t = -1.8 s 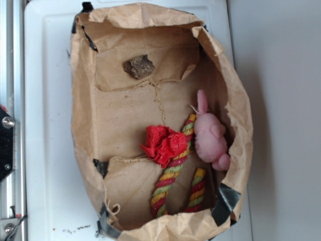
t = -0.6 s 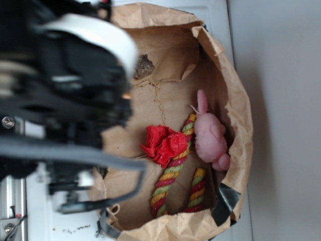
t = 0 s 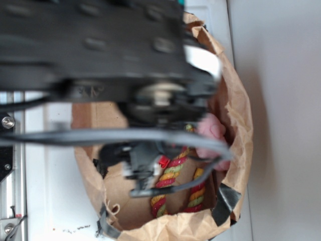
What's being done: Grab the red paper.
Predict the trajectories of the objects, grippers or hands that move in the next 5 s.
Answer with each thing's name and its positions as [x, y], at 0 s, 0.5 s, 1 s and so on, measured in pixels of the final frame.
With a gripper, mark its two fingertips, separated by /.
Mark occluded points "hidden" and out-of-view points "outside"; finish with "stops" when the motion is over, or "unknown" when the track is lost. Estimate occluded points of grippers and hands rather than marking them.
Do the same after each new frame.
black robot gripper: [146, 168]/[155, 75] [167, 161]/[182, 72] [168, 154]/[189, 67] [165, 153]/[188, 68] [160, 160]/[184, 77] [156, 166]/[179, 85] [149, 172]/[173, 93] [143, 177]/[167, 101] [147, 183]/[171, 114] [151, 182]/[175, 114] [154, 177]/[177, 118]

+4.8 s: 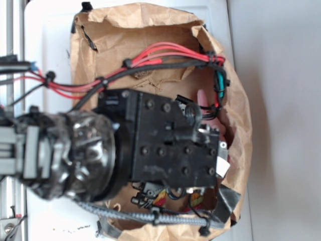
black robot gripper: [153, 181]/[178, 114] [157, 172]/[175, 123] [160, 164]/[172, 132] [161, 160]/[171, 136] [156, 154]/[165, 131] [159, 122]/[166, 100] [160, 112]/[167, 91] [158, 121]/[168, 84] [156, 143]/[173, 67] [161, 147]/[179, 65] [167, 141]/[185, 65]

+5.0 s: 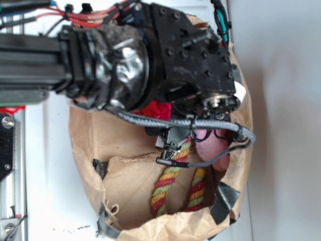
crumpled red paper: [152, 102] [152, 102] [152, 102] [152, 102] [152, 102] [151, 104] [146, 106] [137, 108] [134, 108] [136, 106] [136, 103]
black robot gripper: [167, 141]/[185, 65] [166, 140]/[184, 65] [165, 140]/[184, 65] [164, 141]/[184, 65] [164, 142]/[183, 66] [153, 143]/[172, 71] [153, 140]/[172, 75] [160, 120]/[167, 94] [162, 114]/[166, 99] [162, 114]/[166, 99] [155, 112]/[161, 94]

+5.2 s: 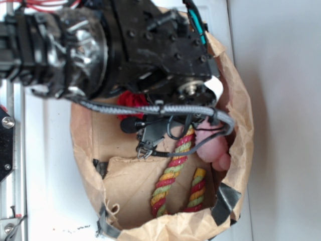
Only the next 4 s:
crumpled red paper: [136, 102] [136, 102] [136, 102] [137, 103] [137, 104] [137, 105] [135, 107] [136, 109] [137, 111]
black robot gripper: [152, 110]/[158, 92] [141, 141]/[160, 63] [136, 141]/[155, 64] [139, 138]/[157, 69] [143, 129]/[156, 80] [146, 117]/[151, 96] [146, 117]/[150, 101] [153, 116]/[158, 100] [160, 115]/[165, 99]

